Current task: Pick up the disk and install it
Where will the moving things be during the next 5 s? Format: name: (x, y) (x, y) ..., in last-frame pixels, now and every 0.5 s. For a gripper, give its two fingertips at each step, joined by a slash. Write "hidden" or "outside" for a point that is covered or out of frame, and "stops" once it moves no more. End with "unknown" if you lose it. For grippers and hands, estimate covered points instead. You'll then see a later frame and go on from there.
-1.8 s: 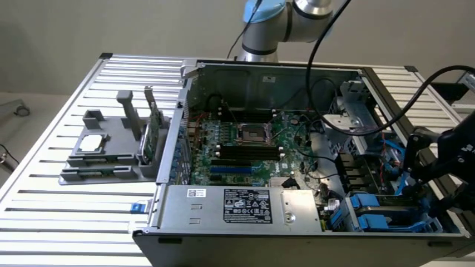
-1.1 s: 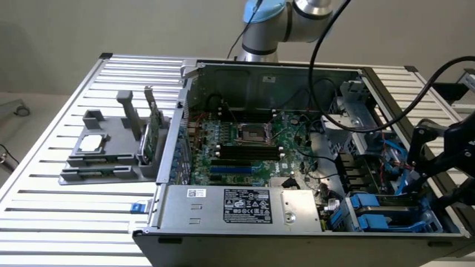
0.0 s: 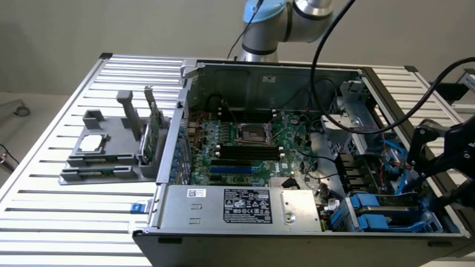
gripper: (432, 204)/(409, 187) (432, 208)/(410, 191) (431, 210)/(409, 192) (430, 210)/(409, 192) (428, 209)/(408, 190) stops

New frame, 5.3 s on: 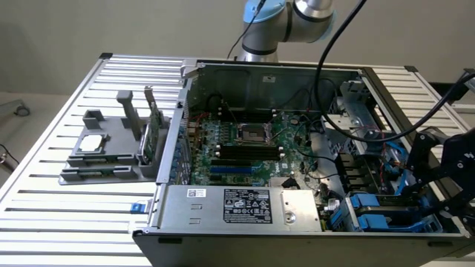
gripper: (425, 211)/(407, 192) (422, 209)/(408, 194) (421, 208)/(408, 194) (420, 206)/(407, 192) (418, 203)/(405, 189) (417, 201)/(404, 188) (414, 198)/(407, 191) (413, 196)/(409, 192) (414, 193)/(411, 189) (413, 192)/(409, 188) (409, 192)/(405, 188)

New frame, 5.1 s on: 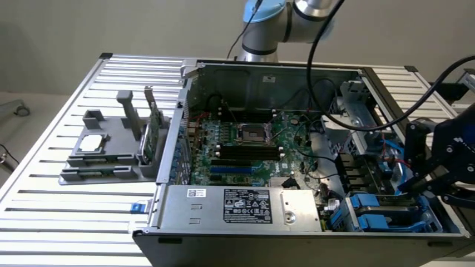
gripper: (409, 192)/(405, 188) (408, 192)/(404, 188) (407, 192)/(404, 188) (405, 192)/(401, 188) (404, 192)/(401, 188) (404, 192)/(400, 188) (404, 191)/(401, 187) (404, 191)/(401, 187) (402, 193)/(399, 189) (401, 195)/(398, 191) (399, 195)/(396, 191)

